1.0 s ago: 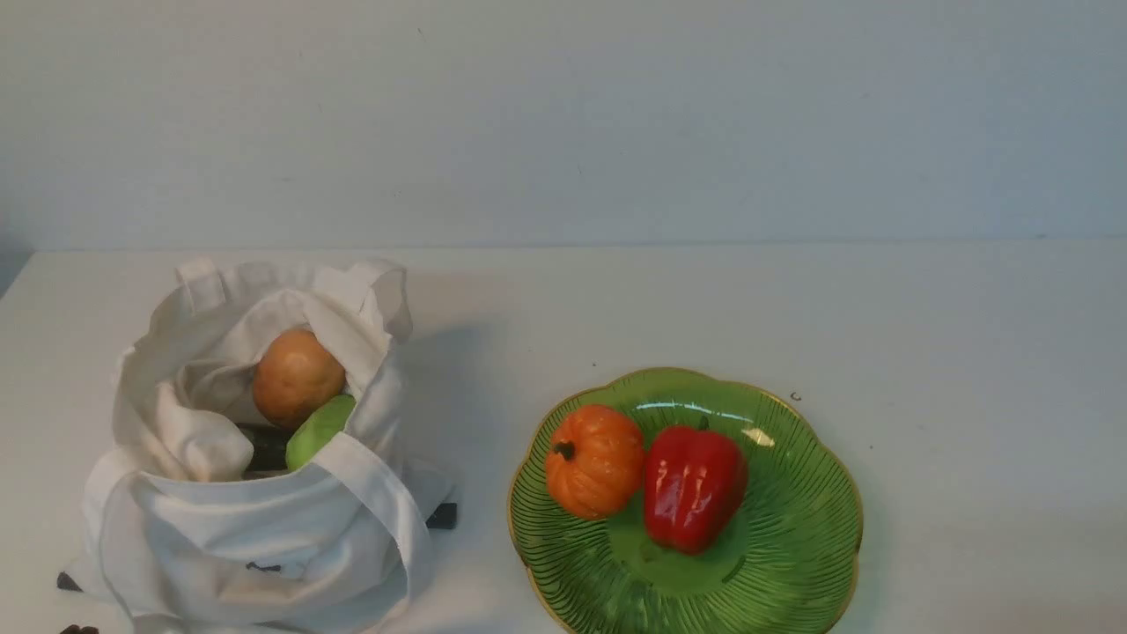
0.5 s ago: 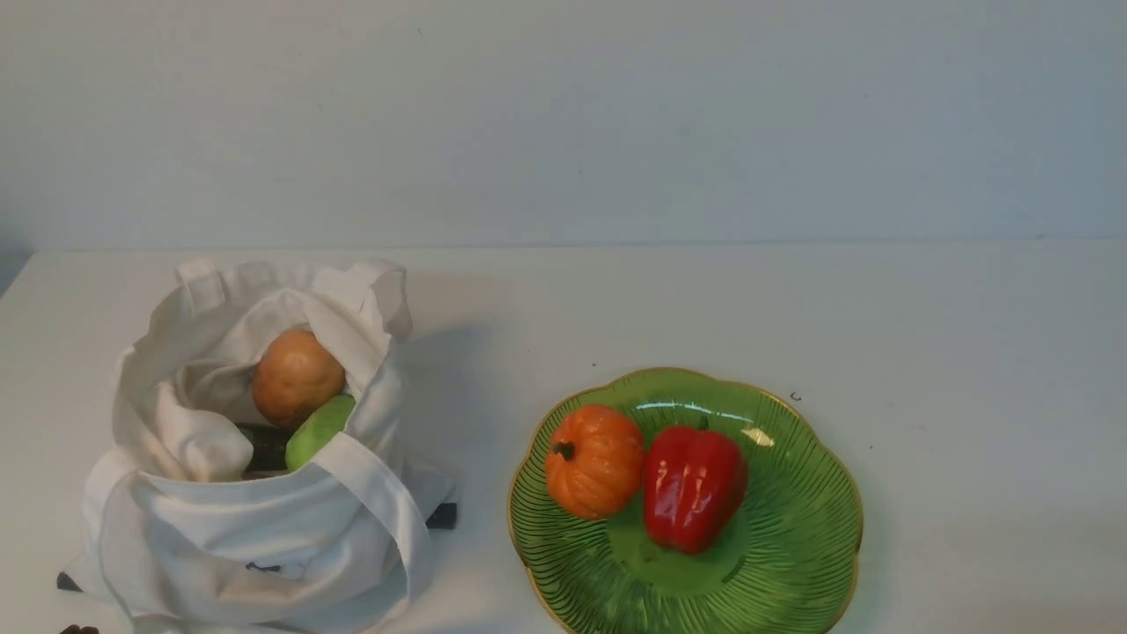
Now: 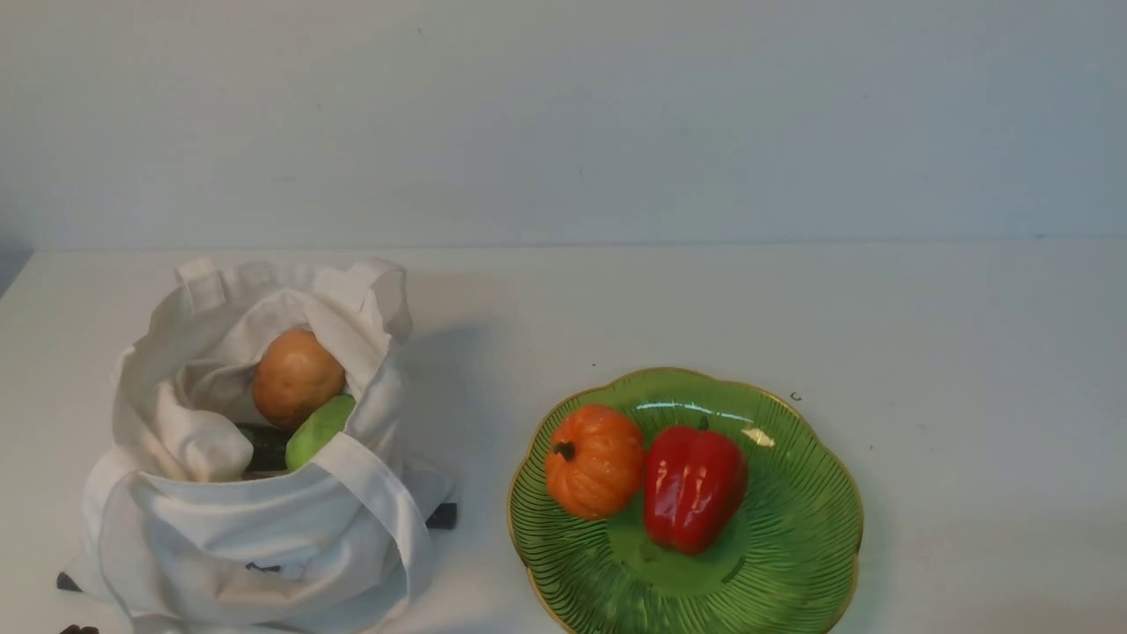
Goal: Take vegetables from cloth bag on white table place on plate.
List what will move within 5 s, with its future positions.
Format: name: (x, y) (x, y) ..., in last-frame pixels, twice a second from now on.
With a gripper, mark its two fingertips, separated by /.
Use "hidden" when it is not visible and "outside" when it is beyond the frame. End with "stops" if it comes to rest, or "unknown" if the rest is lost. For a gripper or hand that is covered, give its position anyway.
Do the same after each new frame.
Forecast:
brown potato: (298, 380) (298, 380) (298, 380) (298, 380) (298, 380) (296, 383) (293, 380) (248, 319) (535, 361) (662, 583) (674, 583)
robot's left gripper: outside (76, 585)/(76, 585) outside (142, 285)/(142, 285) (252, 332)/(289, 346) (279, 352)/(342, 379) (291, 350)/(343, 373) (226, 275)/(289, 301) (494, 304)/(553, 352) (652, 531)/(702, 582) (656, 472)/(726, 538)

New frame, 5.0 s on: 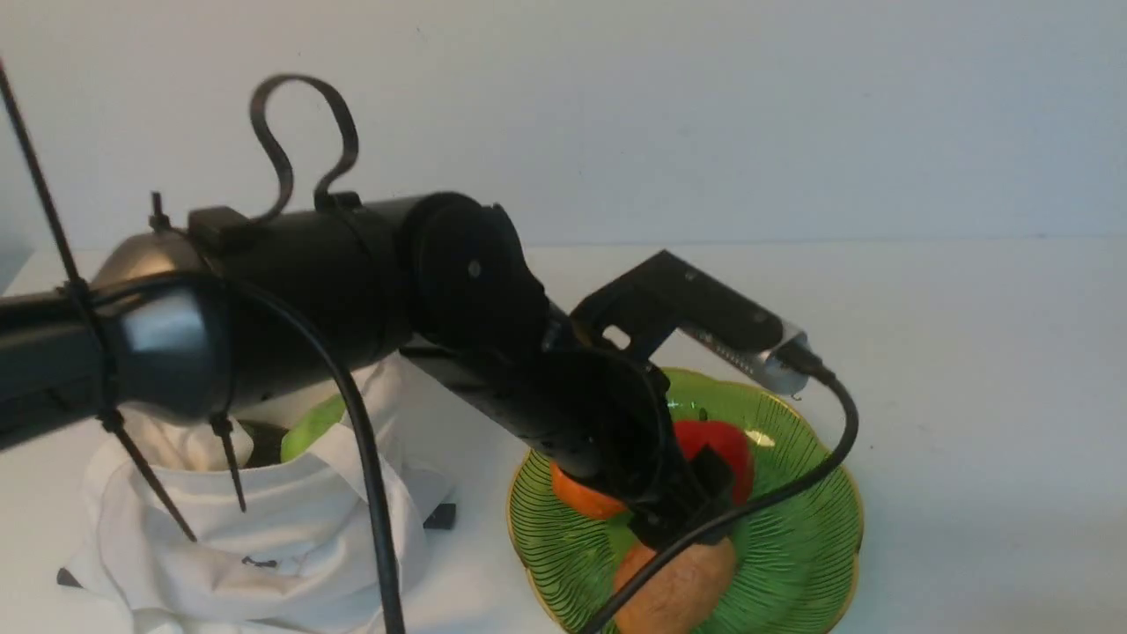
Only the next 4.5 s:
brown potato: (674, 583) (717, 590) stops
robot's left gripper: (656, 472)/(726, 538) (472, 236)/(475, 238) outside (34, 484)/(34, 484) (13, 389)/(13, 389) (33, 555)/(33, 555) outside stops

